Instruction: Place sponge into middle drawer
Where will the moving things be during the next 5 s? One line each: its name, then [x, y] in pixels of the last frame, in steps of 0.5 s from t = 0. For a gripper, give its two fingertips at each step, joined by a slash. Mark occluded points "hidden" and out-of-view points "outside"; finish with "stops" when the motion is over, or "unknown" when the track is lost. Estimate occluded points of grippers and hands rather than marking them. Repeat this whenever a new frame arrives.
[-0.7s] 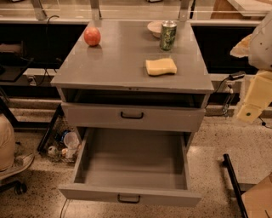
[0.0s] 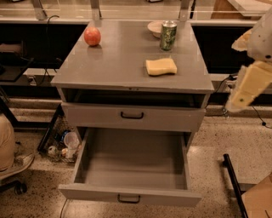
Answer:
yellow sponge: [161, 67] [161, 67] [161, 67] [161, 67] [161, 67] [161, 67] [161, 67] [160, 67] [159, 67] [161, 67] [166, 72]
robot gripper: [232, 111]/[228, 105] [225, 102]/[221, 96] [217, 93]/[215, 87] [203, 84]/[203, 78] [186, 79]/[187, 72] [173, 78]/[175, 68] [162, 78]/[166, 64] [158, 74]/[162, 63] [156, 71]/[160, 63] [159, 71]/[161, 65] [166, 76]/[167, 70]

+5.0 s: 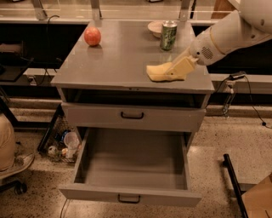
yellow sponge: [166, 72] [166, 83] [161, 103] [156, 122] [155, 126] [151, 148] [147, 154] stops
robot gripper: [166, 76]/[167, 70] [166, 87]/[167, 80] [161, 107]/[161, 101] [155, 125]/[156, 119] [154, 130]/[155, 124] [148, 151]/[149, 145] [144, 158]/[146, 152] [142, 156]/[144, 151] stops

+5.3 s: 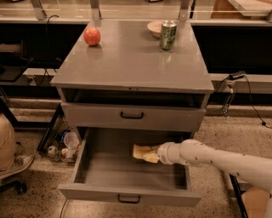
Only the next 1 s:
yellow sponge: [147, 153] [146, 156] [143, 164]
robot gripper: [143, 157]/[145, 151] [142, 158]/[145, 150] [141, 163]/[145, 150]

